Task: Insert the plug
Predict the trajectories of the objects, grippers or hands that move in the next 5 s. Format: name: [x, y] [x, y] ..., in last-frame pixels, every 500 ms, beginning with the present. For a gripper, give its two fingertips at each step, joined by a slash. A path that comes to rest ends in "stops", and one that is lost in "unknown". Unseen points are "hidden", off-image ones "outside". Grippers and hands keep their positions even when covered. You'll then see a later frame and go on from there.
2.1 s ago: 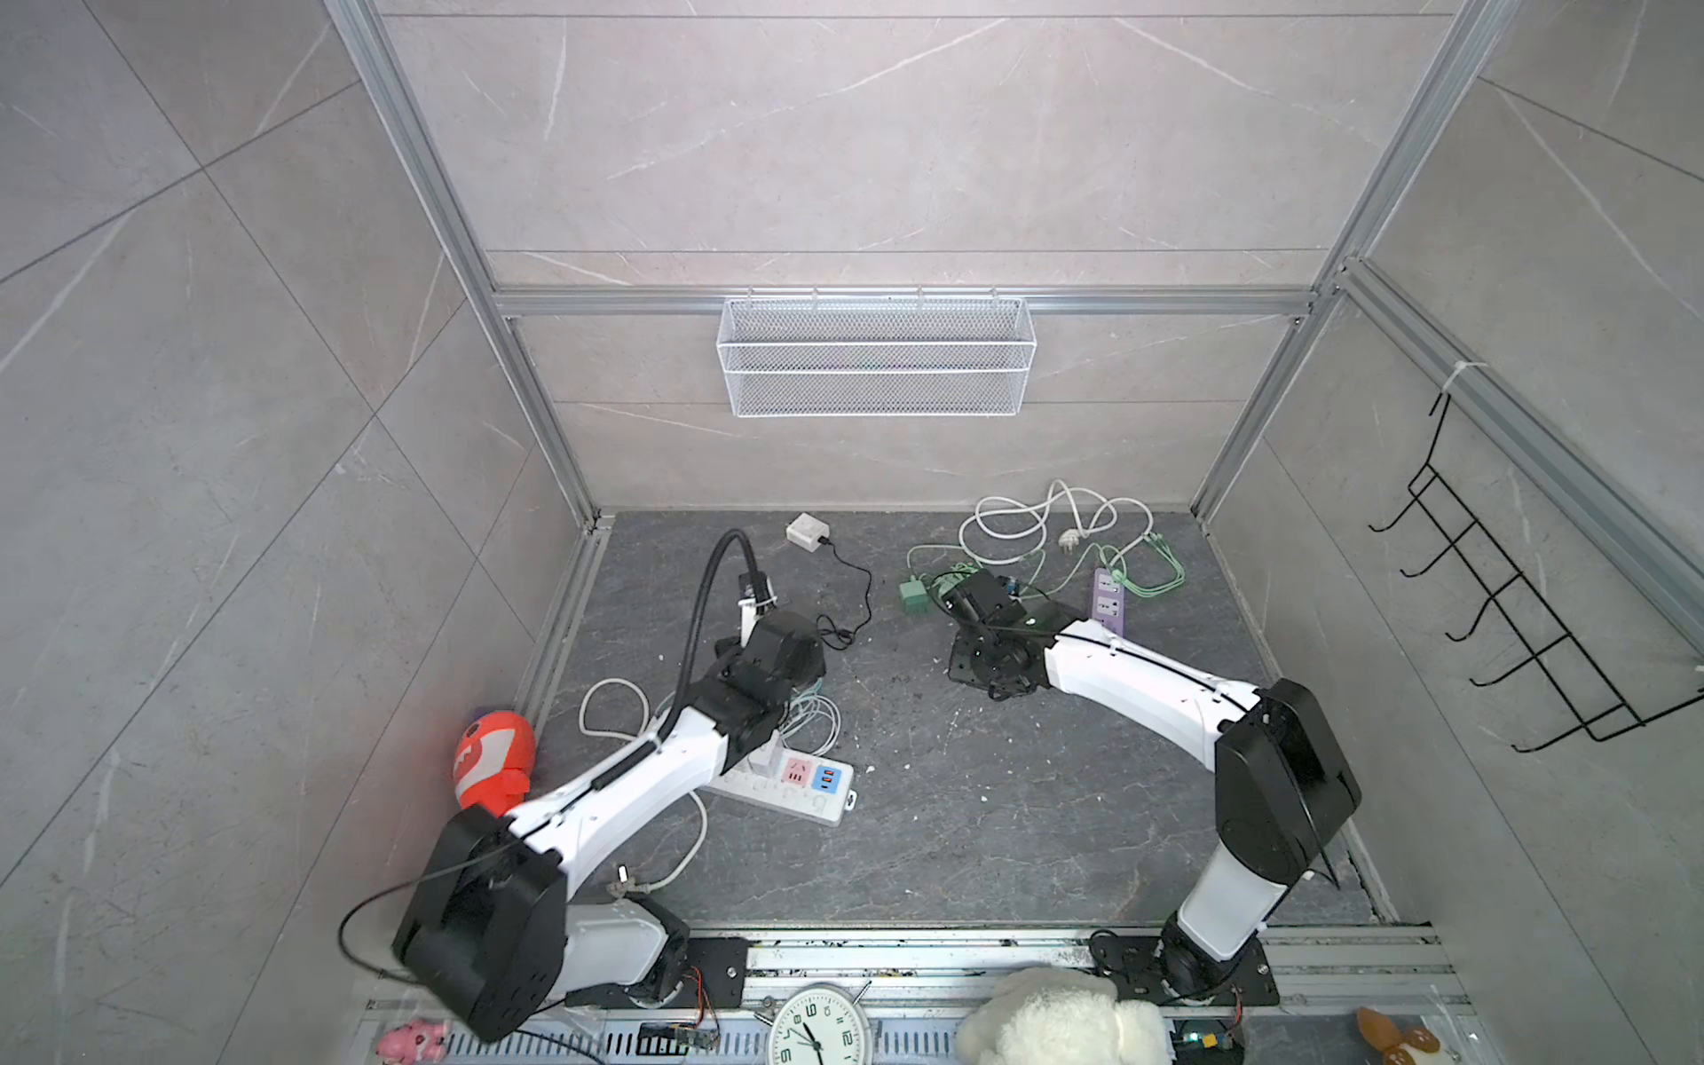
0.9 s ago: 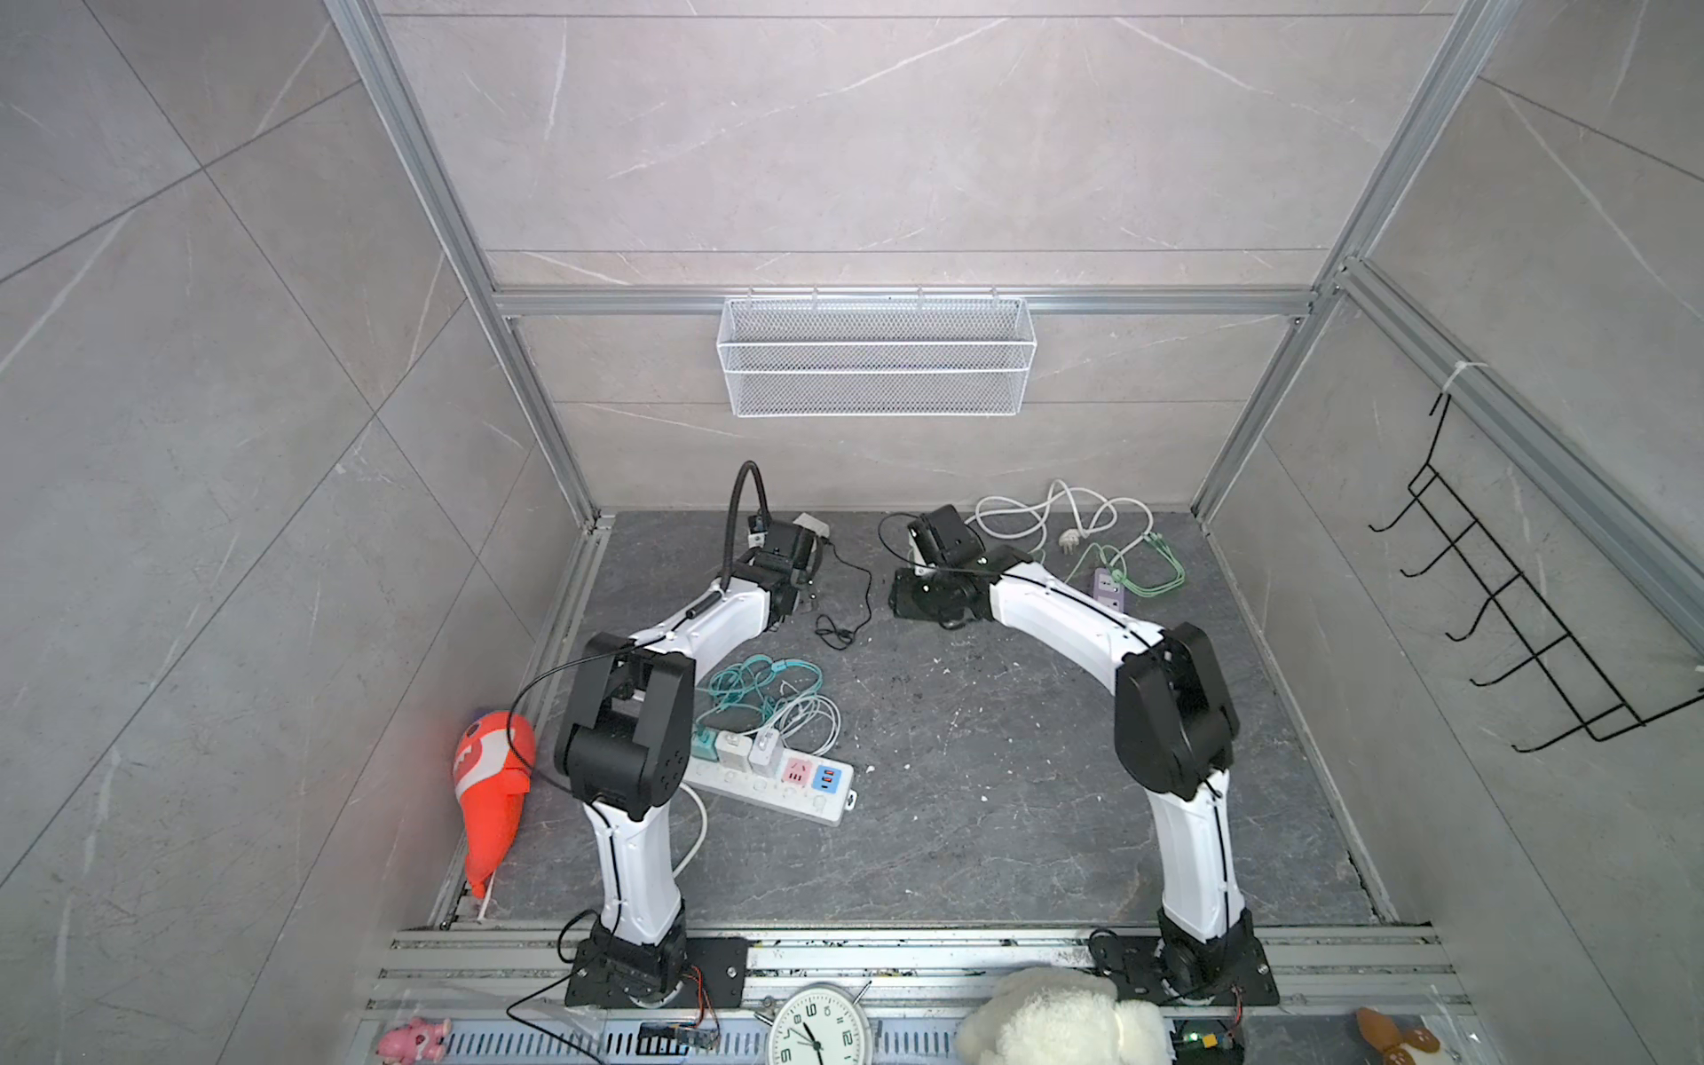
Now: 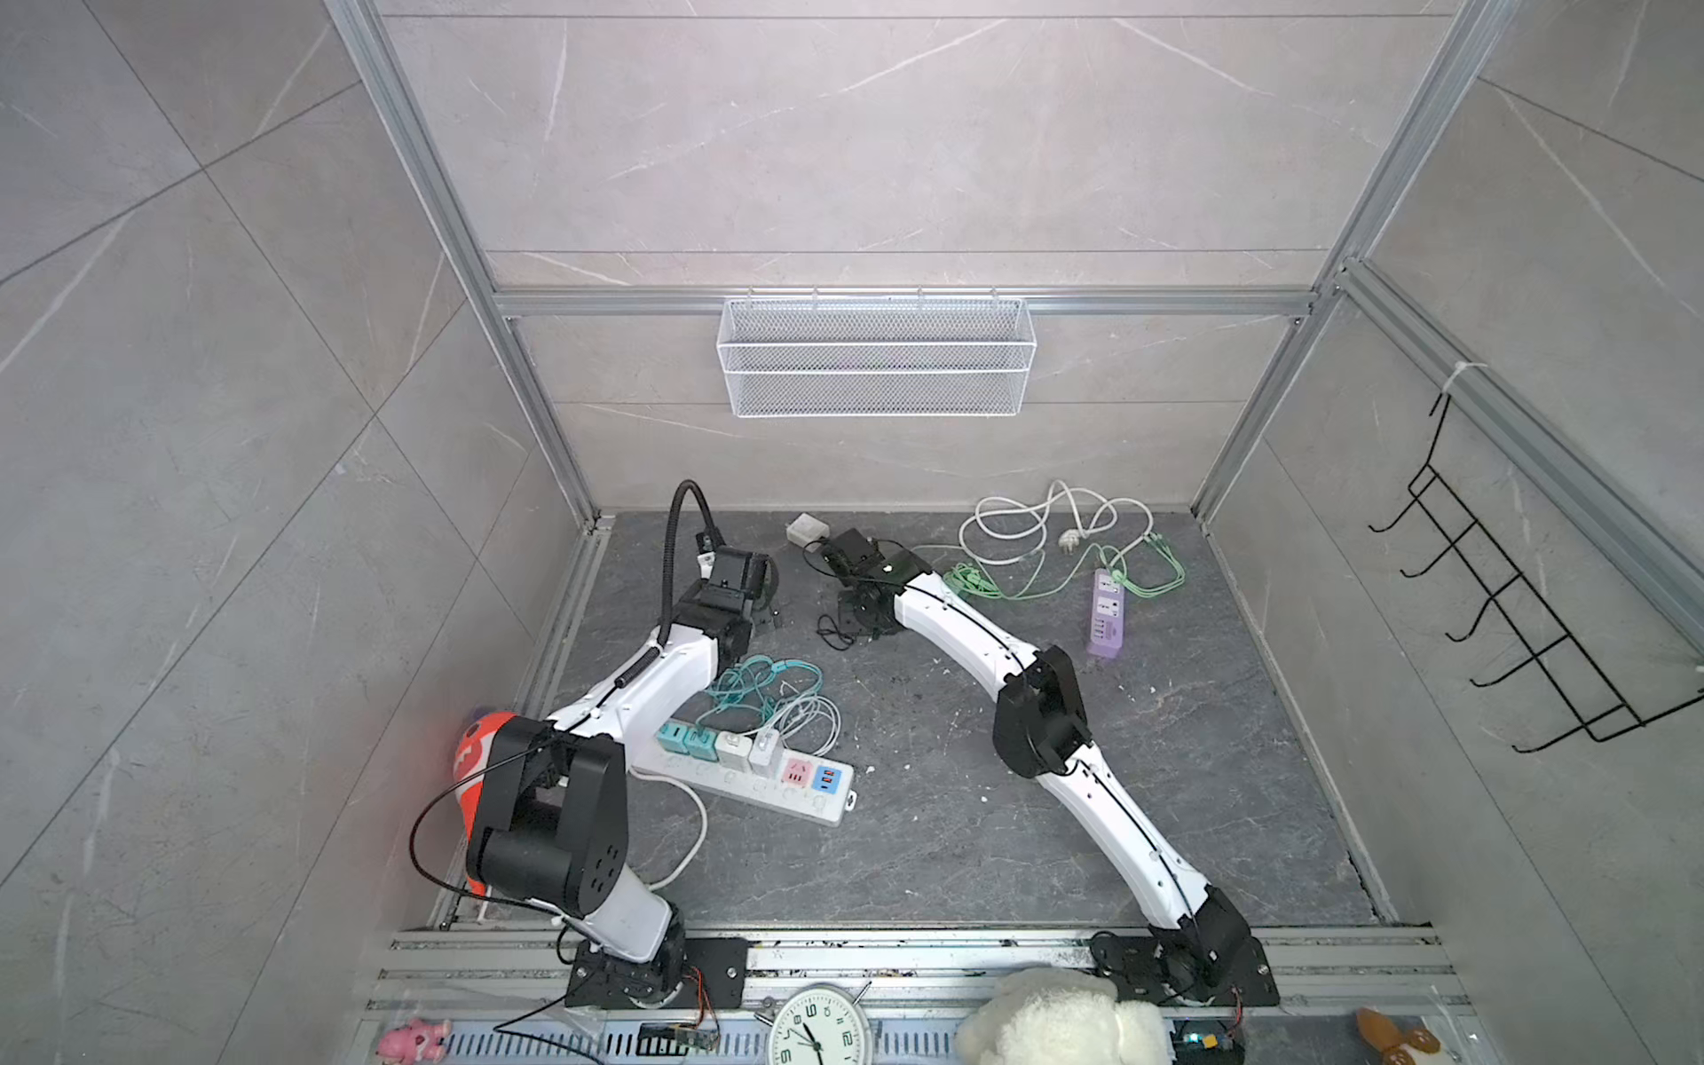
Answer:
white plug adapter with black cable: [807, 532] [810, 537] [825, 556] [876, 615] [879, 616] [879, 617] [879, 620] [877, 641] [874, 666] hidden hidden
robot's left gripper: [704, 615]/[758, 599] [705, 612]/[758, 595] [715, 615]/[767, 600] [771, 598]/[822, 591] [824, 599]/[872, 598] [851, 589]/[895, 589] [859, 599]/[901, 600] [863, 627]/[904, 629] [849, 659]/[893, 656] [855, 677]/[898, 671] [882, 682]/[925, 681]
robot's right gripper: [856, 621]/[877, 620] [873, 631]/[878, 630] [908, 666]/[910, 666] [979, 729]/[982, 729] [972, 716]/[996, 717] [972, 704]/[999, 707] [979, 709]/[1006, 711] [976, 708]/[1003, 711] [923, 704]/[948, 708] [889, 691]/[912, 698] [917, 688]/[941, 696]

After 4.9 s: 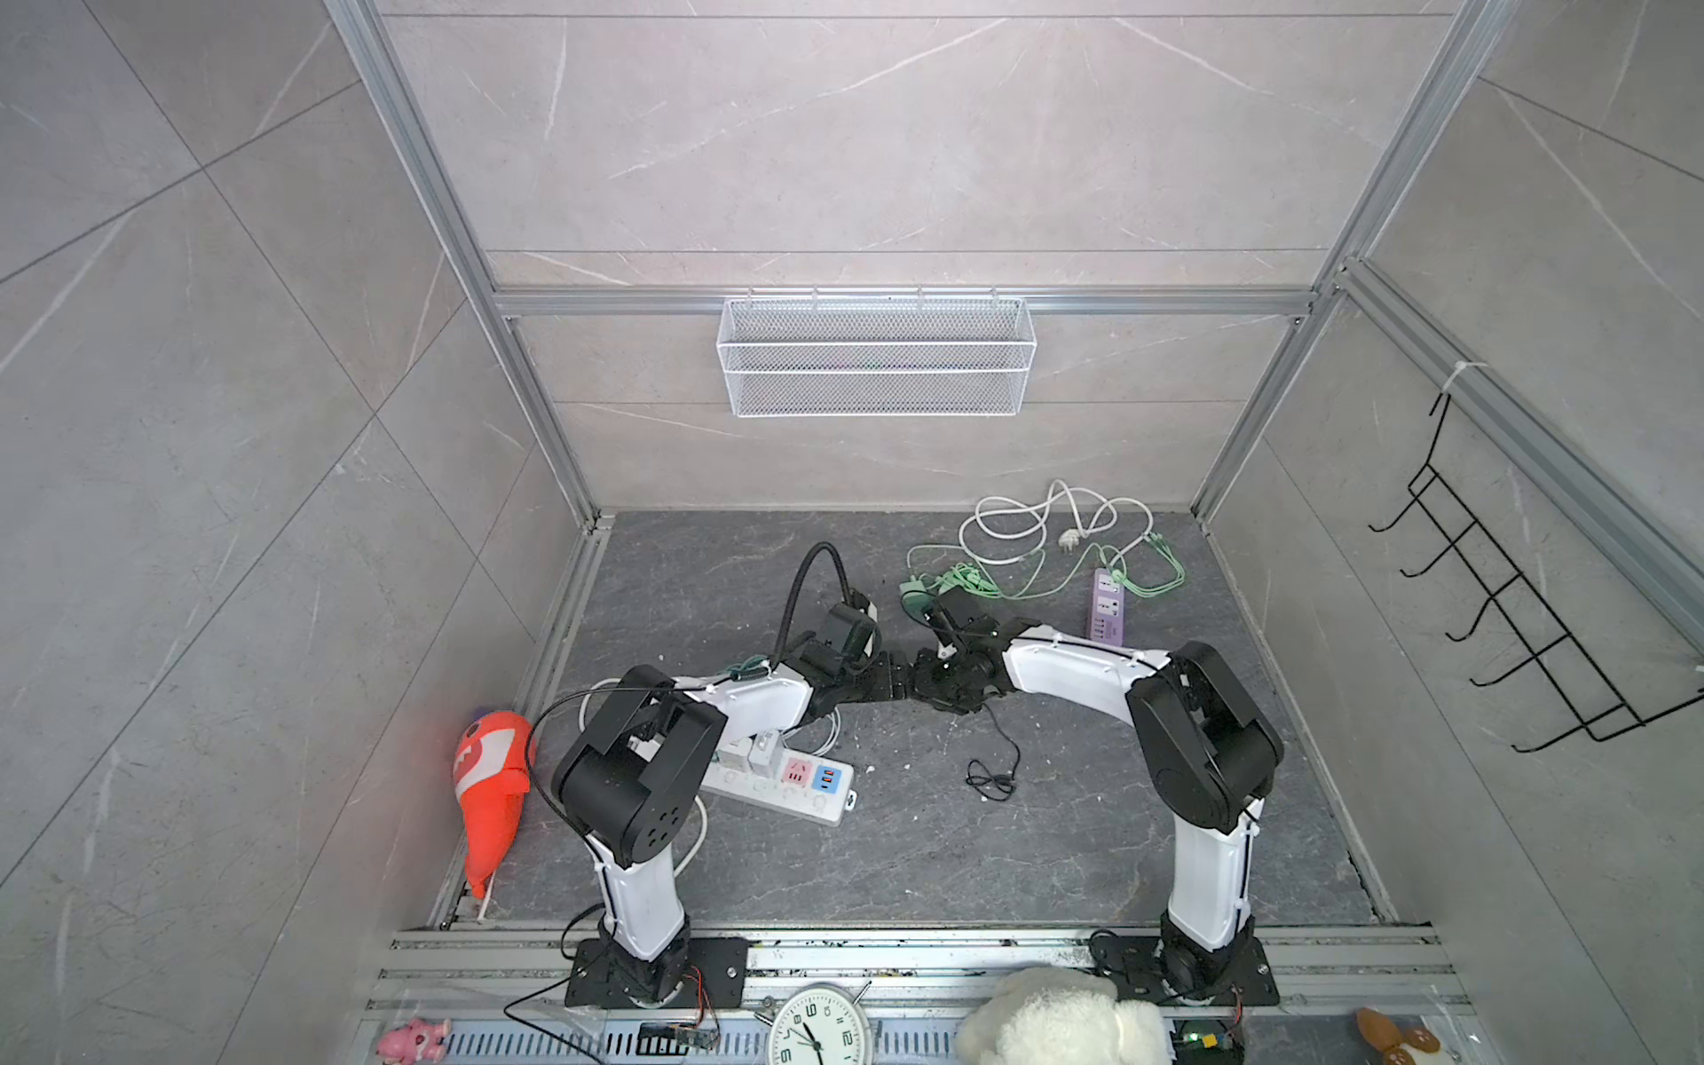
white plug adapter with black cable: hidden hidden [921, 684] [920, 683] [919, 682] [919, 682] [921, 682] [923, 682] [932, 660] [918, 647] [900, 643]
robot's left gripper: [872, 678]/[915, 675] [925, 683]/[966, 688] [921, 681]/[953, 724] [901, 647]/[908, 700] [921, 663]/[918, 712] [922, 658]/[918, 703] [918, 665]/[914, 705] [918, 672]/[915, 702] [920, 664]/[926, 693] [907, 608]/[929, 636] [873, 631]/[902, 657]
robot's right gripper: [908, 692]/[931, 700] [963, 675]/[988, 685] [985, 651]/[1009, 661] [996, 679]/[1022, 688] [999, 678]/[1025, 687] [1013, 682]/[1039, 691] [1020, 690]/[1046, 700] [1022, 693]/[1048, 703] [1036, 695]/[1061, 705] [1021, 658]/[1044, 668] [895, 651]/[916, 655]

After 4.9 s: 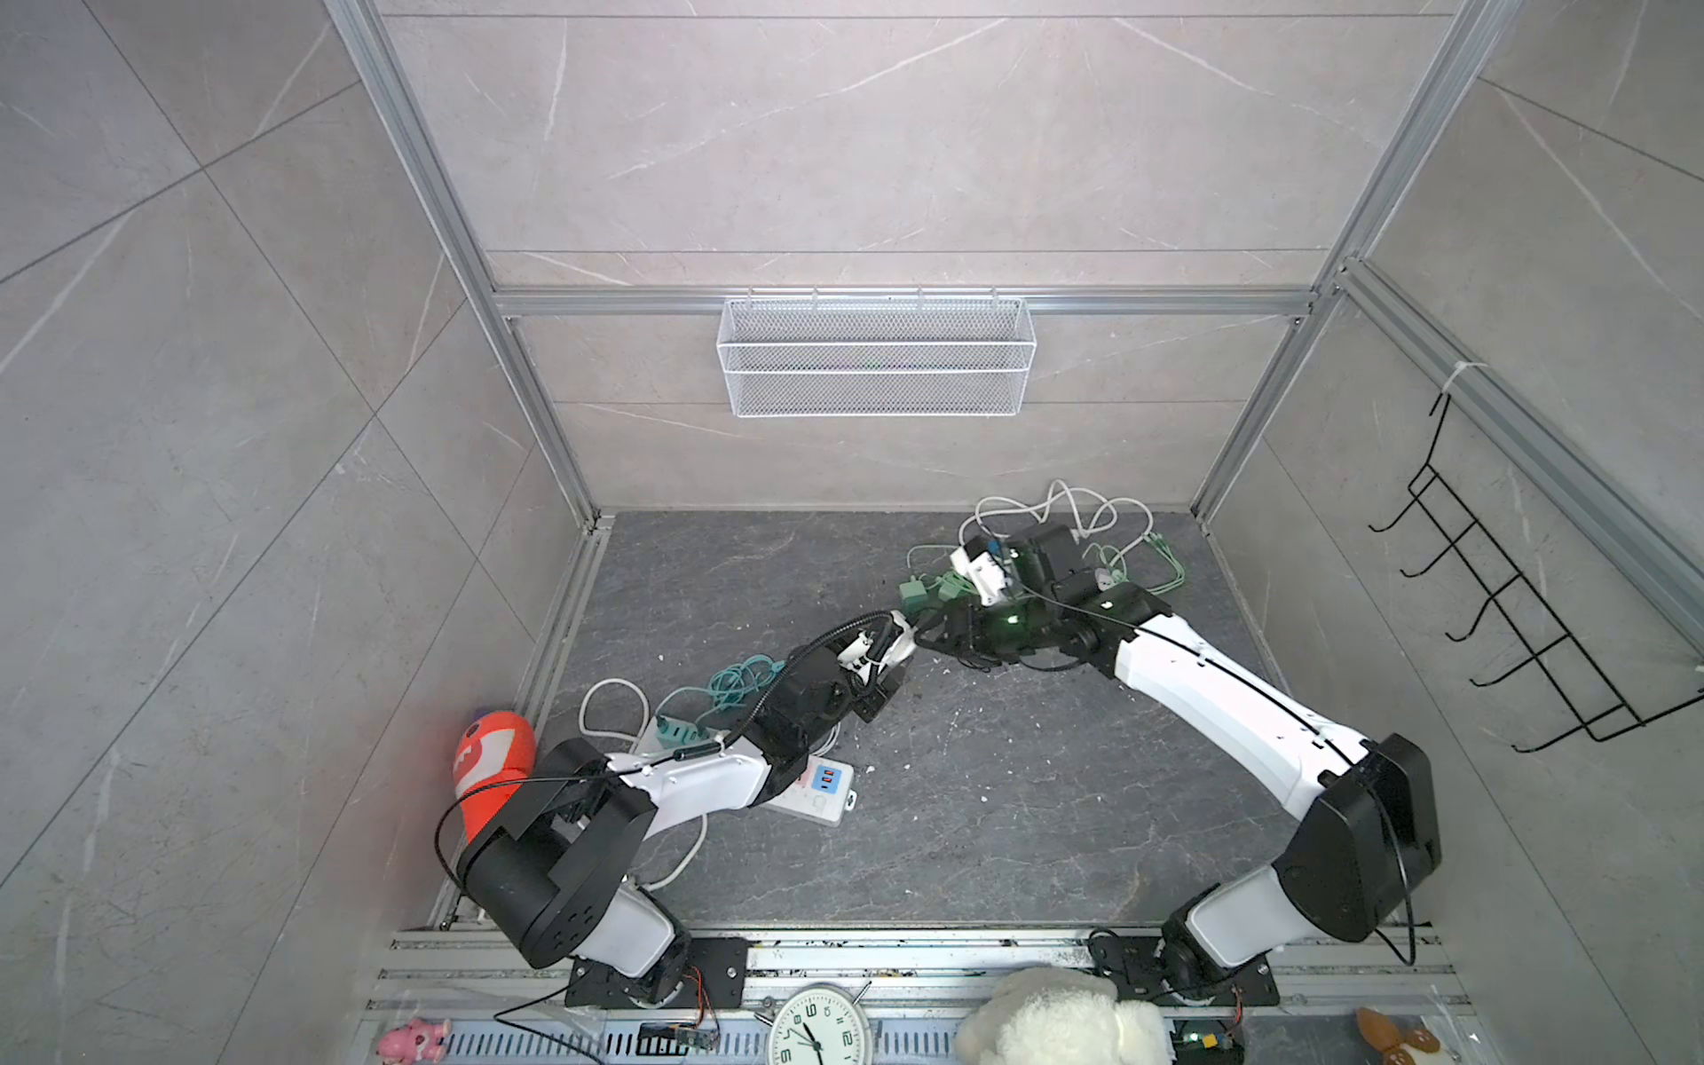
white plug adapter with black cable: [900, 642] [900, 650] [904, 661] [908, 667] [913, 668] [940, 639] [889, 618] [884, 660] hidden hidden hidden
robot's left gripper: [880, 629]/[908, 655] [871, 641]/[902, 668] [880, 656]/[910, 684] [889, 662]/[918, 692] [898, 656]/[932, 693] [863, 635]/[915, 691] [688, 674]/[769, 684] [640, 720]/[720, 701] [622, 741]/[697, 710] [591, 763]/[664, 716] [571, 780]/[638, 725]
robot's right gripper: [915, 639]/[935, 644] [901, 665]/[924, 667] [896, 664]/[920, 665] [895, 671]/[915, 671] [898, 676]/[914, 676] [937, 642]/[956, 642] [888, 621]/[906, 618] [866, 703]/[891, 703] [822, 744]/[845, 749] [788, 745]/[811, 752] [791, 758]/[813, 765]

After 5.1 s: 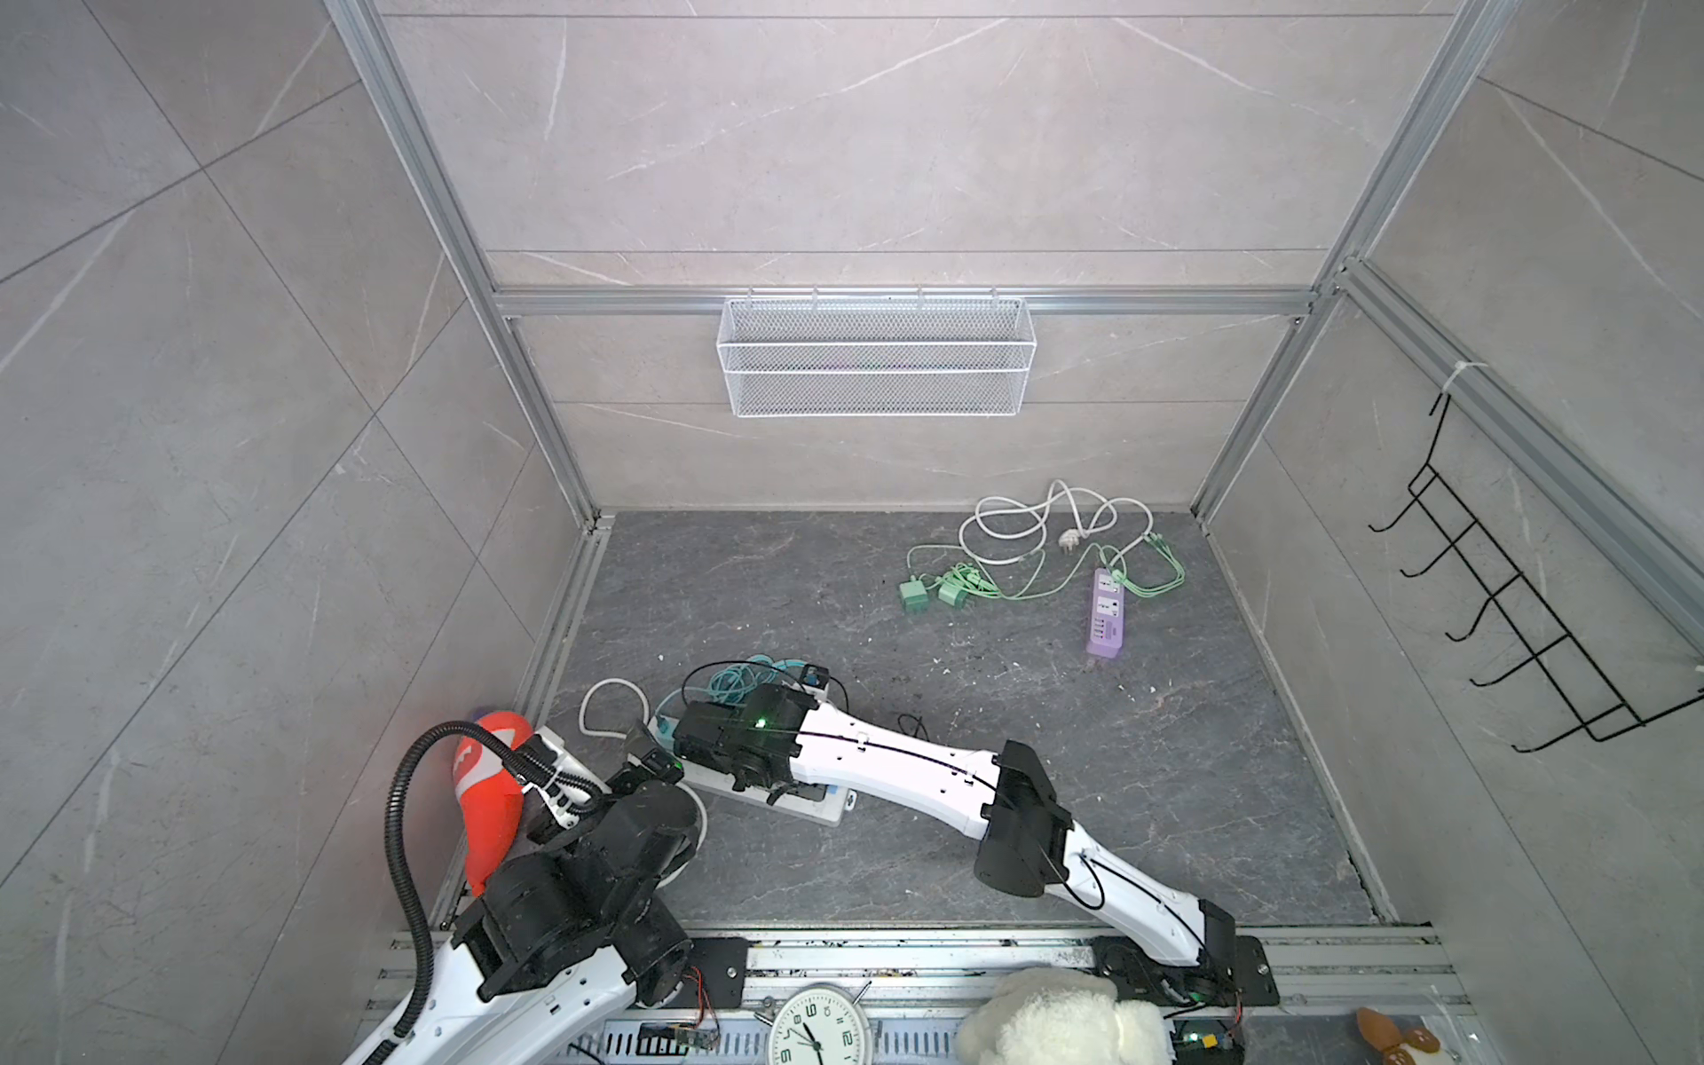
robot's left gripper: [571, 780]/[638, 725] [568, 786]/[633, 730] [568, 786]/[633, 731] [568, 787]/[632, 731] [557, 792]/[620, 735] [549, 797]/[610, 738] [546, 799]/[608, 740] [540, 798]/[609, 740] [587, 760]/[666, 720] [705, 774]/[775, 759] [750, 797]/[804, 795]
robot's right gripper: [792, 758]/[814, 765] [786, 754]/[808, 761] [789, 751]/[811, 758] [789, 753]/[811, 760] [786, 757]/[808, 764] [784, 765]/[806, 771] [781, 765]/[805, 769] [776, 785]/[817, 788] [810, 792]/[857, 793] [934, 732]/[978, 740] [935, 727]/[976, 734]

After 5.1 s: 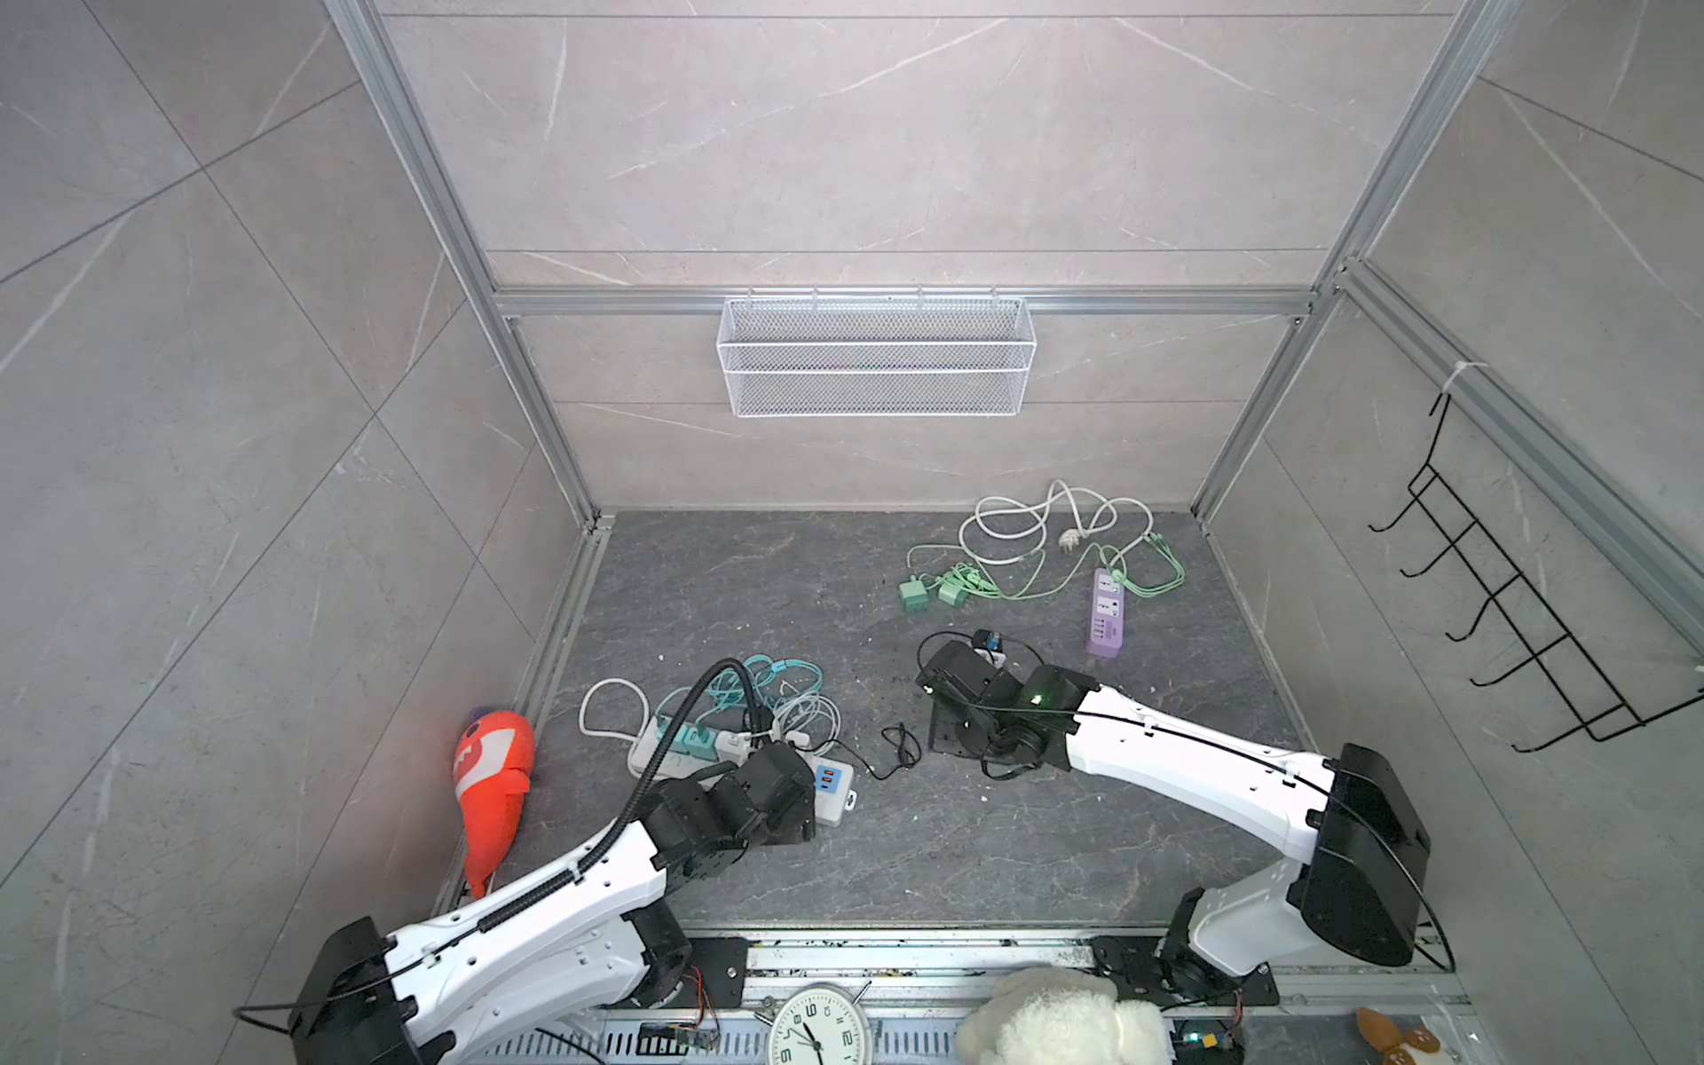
white plug adapter with black cable: [799, 761] hidden hidden hidden hidden hidden hidden hidden hidden [714, 580] [714, 580]
white power strip: [743, 772] [743, 772] [738, 765] [714, 731] [694, 696] [679, 660] [672, 637] stops
robot's left gripper: [756, 800]/[808, 799] [771, 813]/[820, 812] [778, 810]/[824, 804] [762, 765]/[802, 750] [740, 688]/[774, 667] [720, 642]/[756, 617] [723, 631]/[770, 605] [753, 642]/[807, 625] [735, 673]/[791, 654] stops
robot's right gripper: [935, 726]/[976, 733] [944, 722]/[985, 730] [944, 716]/[982, 725] [944, 712]/[982, 720] [956, 699]/[993, 708] [988, 661]/[1024, 674] [1070, 583]/[1104, 599] [1101, 603]/[1136, 617] [1094, 604]/[1131, 619] [1091, 603]/[1130, 618] [1088, 627]/[1122, 639]

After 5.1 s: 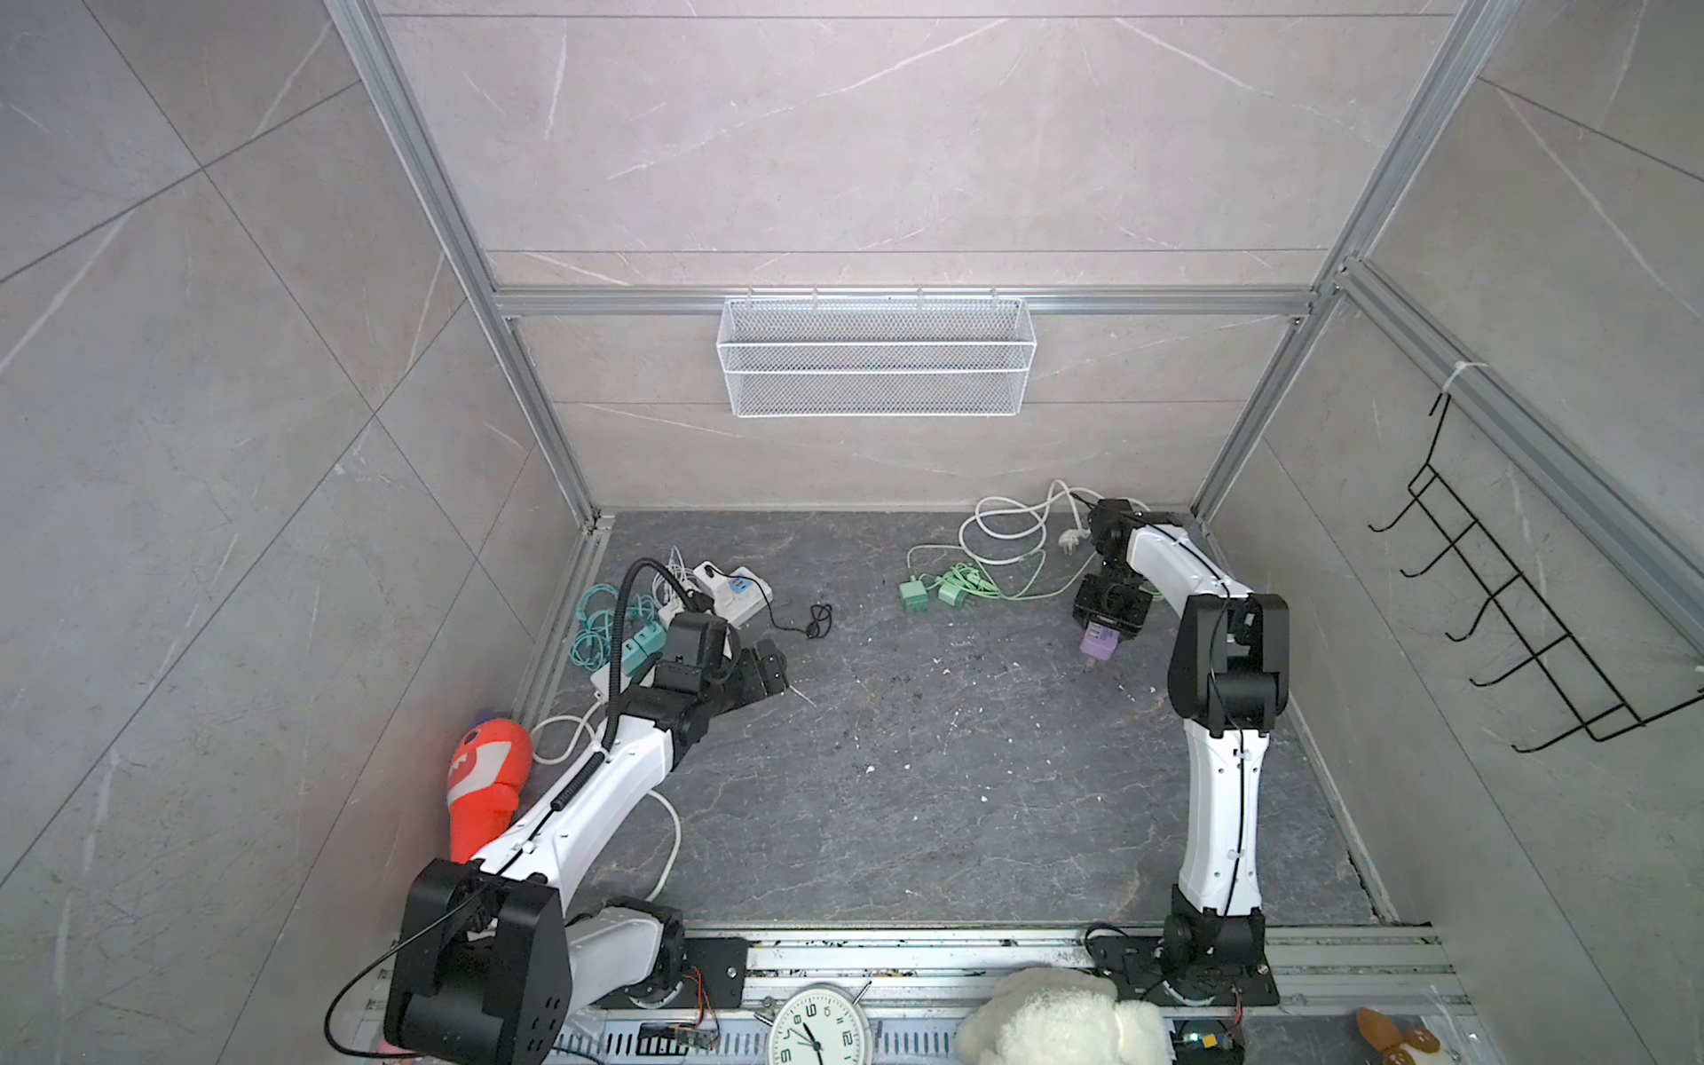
purple power strip: [1105, 615] [1108, 626] [1079, 658] [1032, 705] [986, 725] [962, 734] stops
robot's left gripper: [725, 681]/[782, 661] [726, 682]/[783, 662] [728, 684]/[784, 664] [731, 686]/[788, 666] [739, 693]/[795, 673] [775, 657]/[830, 642] [854, 601]/[906, 593] [881, 604]/[927, 595] [893, 600]/[935, 591] [898, 603]/[929, 597] [900, 601]/[923, 599]
robot's right gripper: [1088, 628]/[1119, 639] [1089, 639]/[1118, 650] [1060, 672]/[1089, 689] [1012, 711]/[1041, 728] [969, 731]/[997, 750] [930, 743]/[970, 767] [964, 710]/[1008, 731] [1008, 701]/[1052, 719] [1013, 703]/[1056, 720] [1022, 706]/[1063, 723] [1036, 713]/[1078, 731]

